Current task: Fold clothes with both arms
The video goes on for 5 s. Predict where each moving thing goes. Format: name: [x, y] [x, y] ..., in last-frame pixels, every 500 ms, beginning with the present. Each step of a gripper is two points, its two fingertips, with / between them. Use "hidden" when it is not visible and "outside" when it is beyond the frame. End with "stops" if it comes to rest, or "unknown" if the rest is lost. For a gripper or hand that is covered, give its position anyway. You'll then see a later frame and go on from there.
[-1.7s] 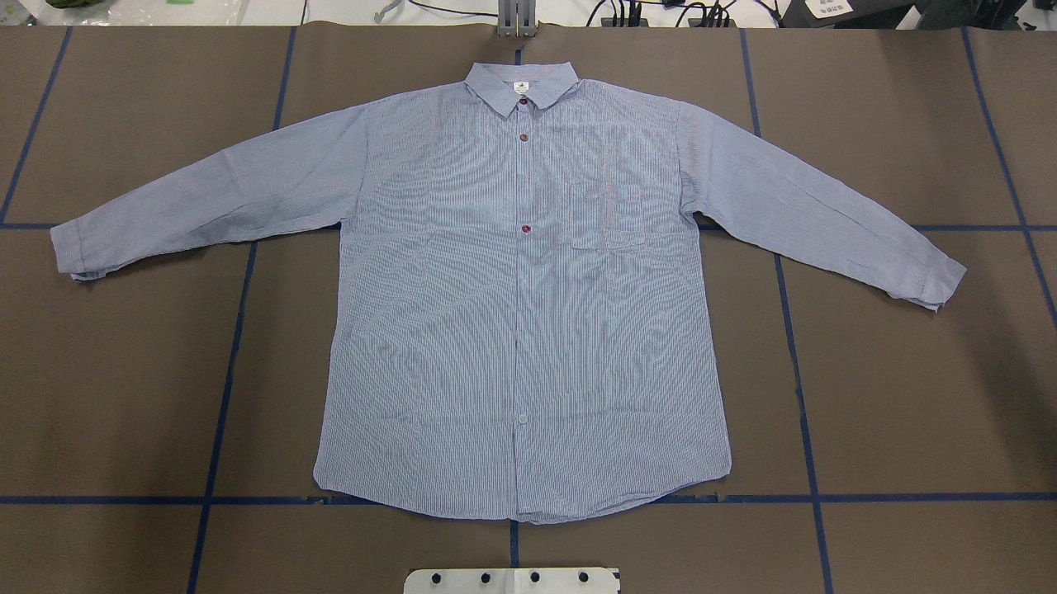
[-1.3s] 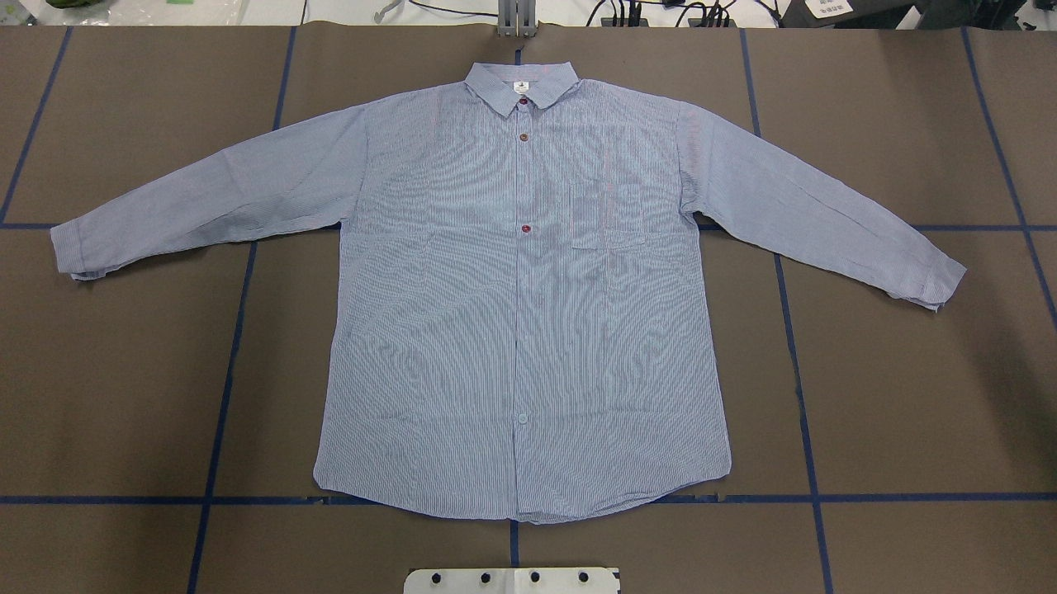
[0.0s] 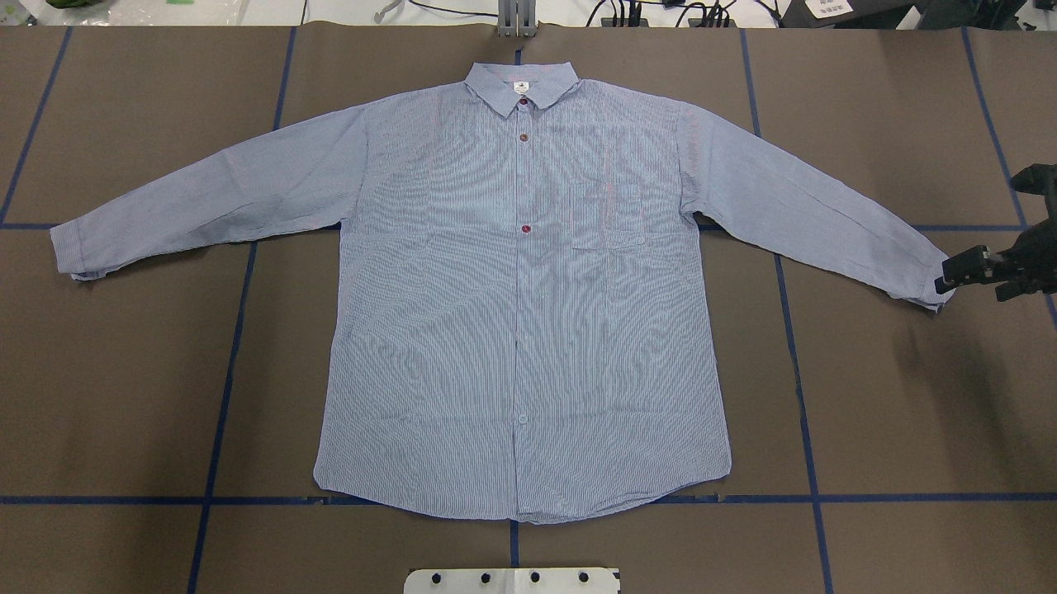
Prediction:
blue striped shirt: [515, 284] [515, 284] [515, 284] [515, 284] [515, 284] [510, 284] [498, 286] [487, 288] stops
robot's right gripper: [939, 287]/[996, 293] [926, 290]/[978, 303] [921, 289]/[967, 305] [924, 296]/[952, 305] [930, 300]/[945, 304] [920, 269]/[920, 269] [781, 201]/[782, 201] [576, 163]/[577, 164] [440, 156]/[440, 156] [417, 167]/[417, 167] [378, 150]/[409, 172]

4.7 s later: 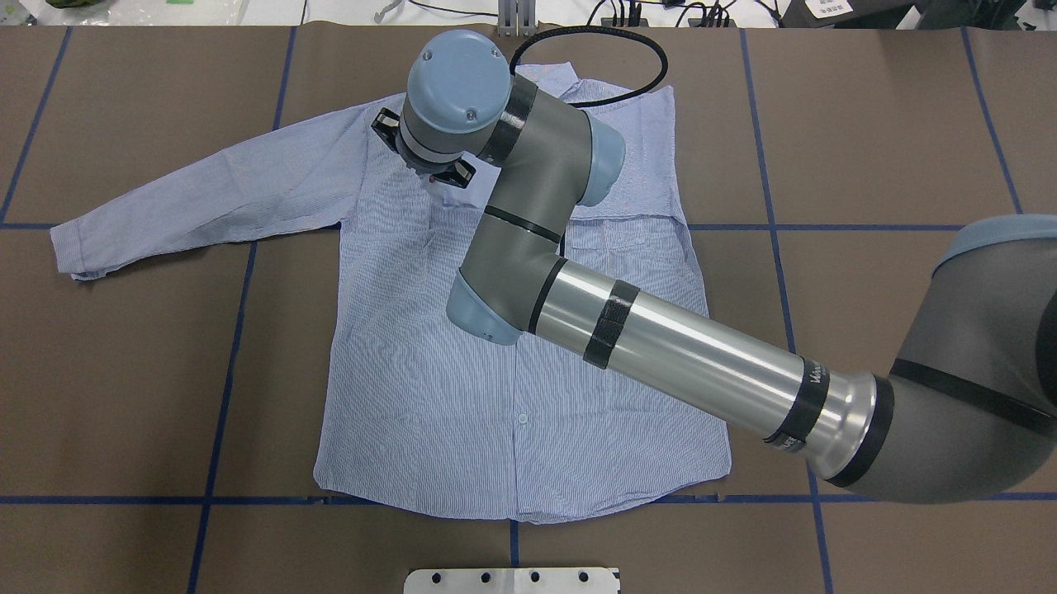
blue striped shirt: [481, 290] [481, 290] [481, 290] [481, 290] [481, 290] [481, 290] [481, 290] [481, 290] [484, 290] [494, 293] [507, 297]
robot's left gripper: outside outside outside outside/[10, 209] [36, 241]/[75, 227] [55, 249]/[79, 240] [51, 254]/[75, 244] [60, 252]/[68, 248] [86, 242]/[86, 242] [186, 156]/[186, 156] [362, 108]/[362, 108]
robot's right gripper: [413, 165]/[418, 168] [364, 139]/[408, 173] [491, 114]/[539, 158] [635, 108]/[683, 149] [666, 111]/[714, 151] [670, 111]/[718, 151] [669, 111]/[717, 151] [671, 110]/[719, 150] [685, 100]/[732, 141] [744, 88]/[791, 129] [813, 97]/[863, 133]

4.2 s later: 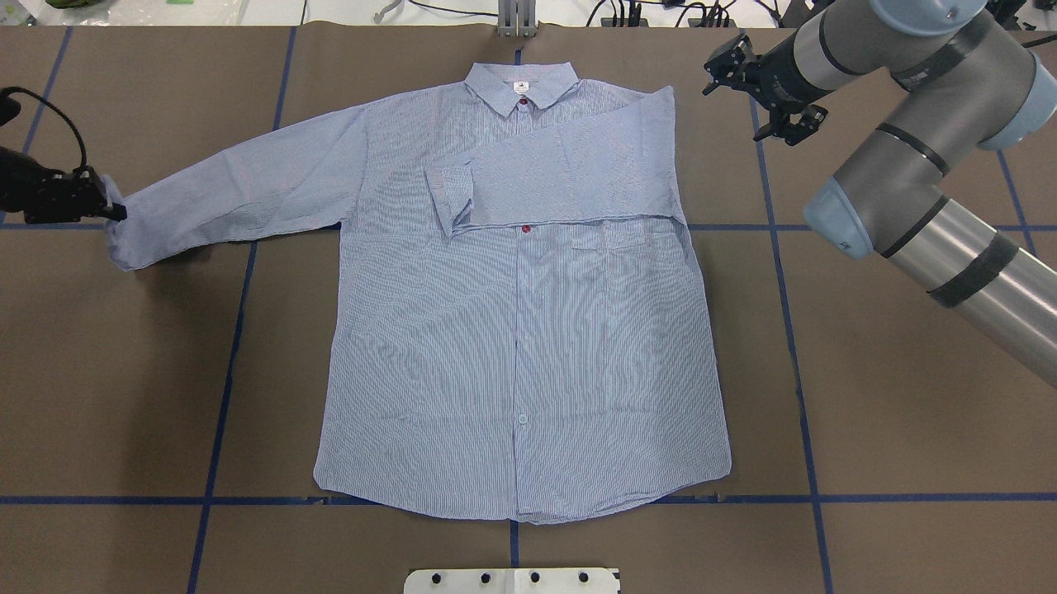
blue striped shirt: [487, 290] [500, 294] [513, 299] [519, 303] stops
robot's left gripper: [125, 213]/[126, 213] [251, 120]/[251, 120] [458, 113]/[458, 113] [579, 124]/[580, 123] [618, 161]/[620, 159] [609, 183]/[649, 142] [519, 227]/[574, 184] [375, 248]/[433, 225] [325, 253]/[383, 235] stops
robot's right gripper: [709, 92]/[756, 134] [775, 86]/[823, 126] [836, 111]/[887, 145] [848, 117]/[898, 151] [849, 116]/[900, 150] [838, 122]/[887, 157] [754, 230]/[804, 267] [733, 374]/[786, 412] [720, 440]/[772, 478] [710, 456]/[761, 494] [700, 459]/[743, 491]

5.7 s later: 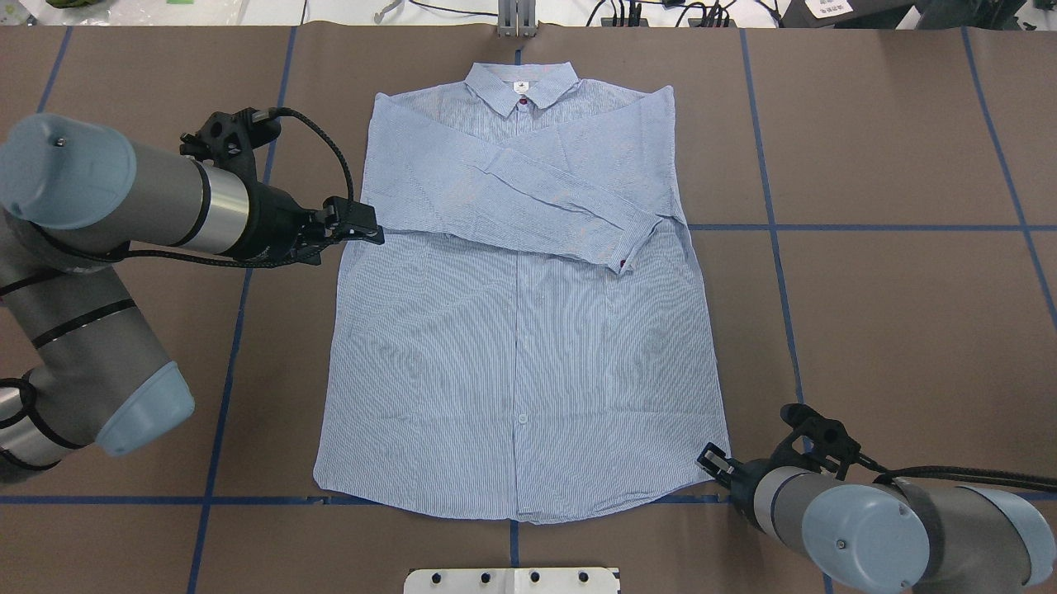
robot's left gripper: [322, 255]/[380, 237] [322, 255]/[380, 237] [326, 262]/[383, 238] [314, 336]/[373, 311] [295, 436]/[353, 415] [294, 474]/[346, 456] [300, 479]/[346, 462] [303, 478]/[344, 464] [303, 479]/[343, 465] [307, 478]/[341, 466] [329, 470]/[330, 470]
robot's right gripper: [706, 462]/[737, 485] [711, 466]/[731, 482] [719, 471]/[720, 471] stops

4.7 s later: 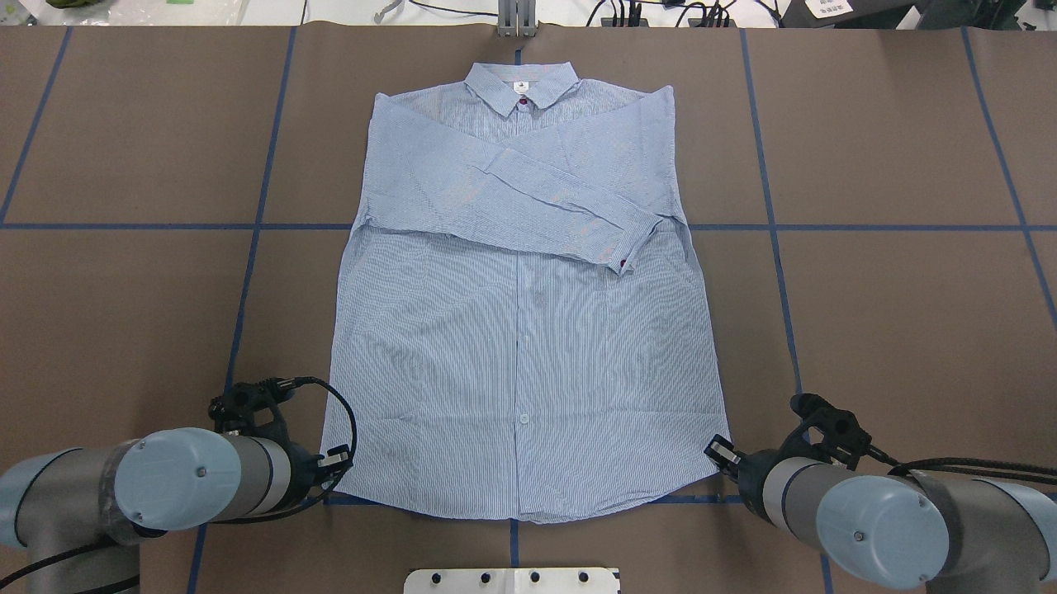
blue striped shirt: [522, 305] [522, 305] [520, 315] [522, 314] [517, 256] [518, 221] [516, 209] [516, 202] [517, 195] stops
robot's left gripper: [313, 476]/[339, 467] [328, 469]/[329, 469] [306, 473]/[307, 473] [310, 453]/[311, 453] [298, 329]/[298, 328] [283, 251]/[283, 251] [309, 179]/[309, 179] [323, 144]/[324, 144] [338, 120]/[339, 119] [341, 109]/[341, 108] [343, 110]/[347, 108]
robot's right gripper: [724, 464]/[725, 464] [723, 464]/[723, 465] [733, 479]/[734, 479] [745, 446]/[746, 446] [736, 348]/[736, 349] [744, 259]/[744, 259] [708, 191]/[708, 192] [702, 129]/[703, 129] [693, 114]/[694, 115] stops

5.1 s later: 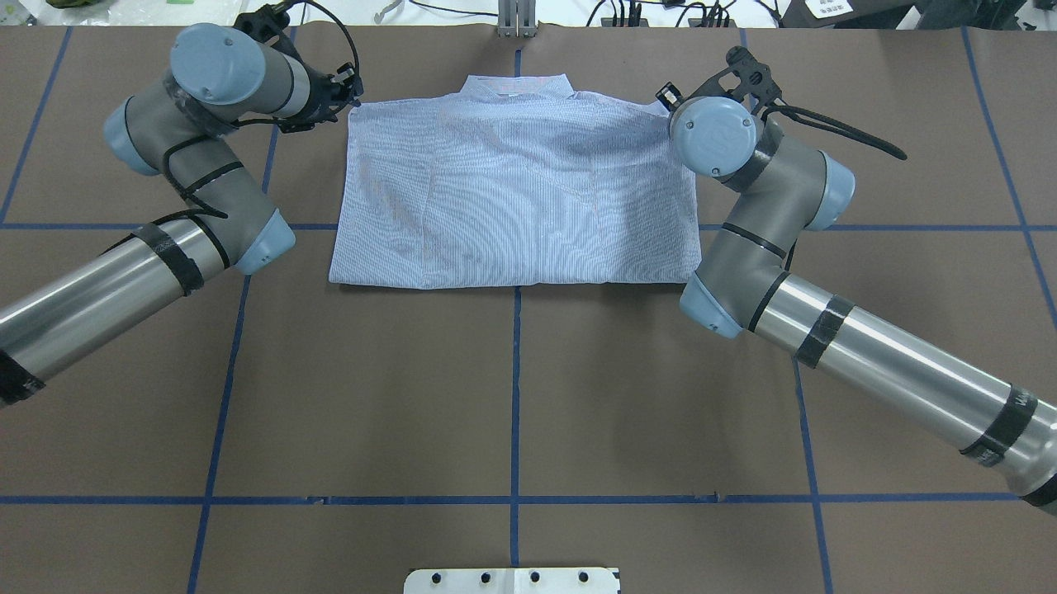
blue striped shirt: [517, 188] [517, 188] [517, 188] [517, 188] [517, 188] [517, 188] [516, 192] [535, 251] [569, 346] [595, 417] [595, 417]
robot's left gripper: [340, 111]/[350, 105] [315, 97]/[344, 79] [294, 102]/[323, 83] [288, 102]/[318, 83] [288, 102]/[318, 82] [288, 101]/[318, 81] [287, 101]/[318, 80] [284, 115]/[315, 93] [306, 168]/[336, 143] [330, 289]/[362, 259] [355, 364]/[391, 335]
robot's right gripper: [685, 118]/[686, 118] [674, 73]/[697, 101] [669, 91]/[707, 136] [677, 198]/[712, 245] [675, 231]/[705, 279] [675, 243]/[700, 283] [680, 259]/[683, 264] [654, 364]/[654, 365] [689, 577]/[690, 578] [668, 514]/[710, 551] [643, 321]/[694, 385]

